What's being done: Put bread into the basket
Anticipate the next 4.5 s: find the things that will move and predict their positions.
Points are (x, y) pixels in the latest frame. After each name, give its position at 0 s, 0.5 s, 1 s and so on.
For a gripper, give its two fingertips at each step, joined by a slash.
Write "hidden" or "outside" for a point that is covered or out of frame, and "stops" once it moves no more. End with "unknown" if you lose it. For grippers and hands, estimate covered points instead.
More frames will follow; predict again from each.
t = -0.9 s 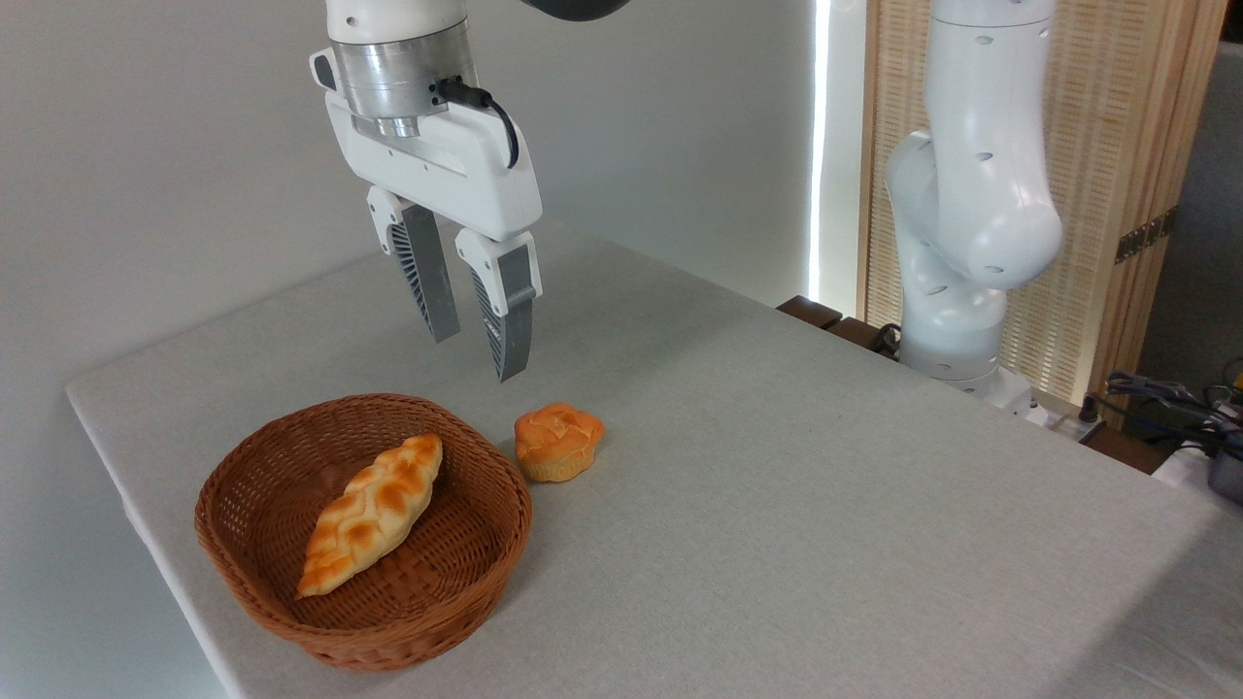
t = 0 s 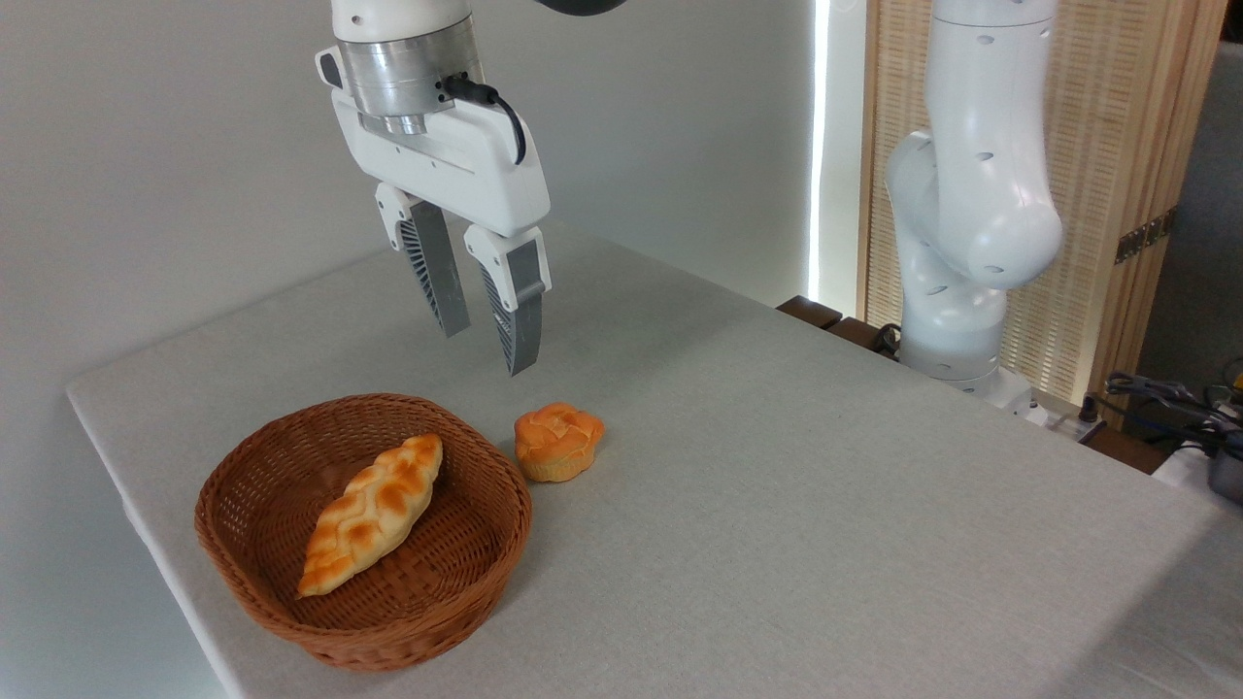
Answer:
small round orange bread bun: (559, 443) (559, 443) (559, 443) (557, 443) (548, 438) (545, 434) (537, 418) (493, 344) (371, 369) (289, 454)
robot gripper: (456, 332)/(521, 371) (462, 338)/(522, 375) (497, 386)/(546, 425) (524, 411)/(571, 447) (531, 424)/(575, 459) (532, 429)/(566, 458) (526, 416)/(552, 438) (478, 340)/(507, 363) (350, 365)/(385, 394) (334, 388)/(381, 437)

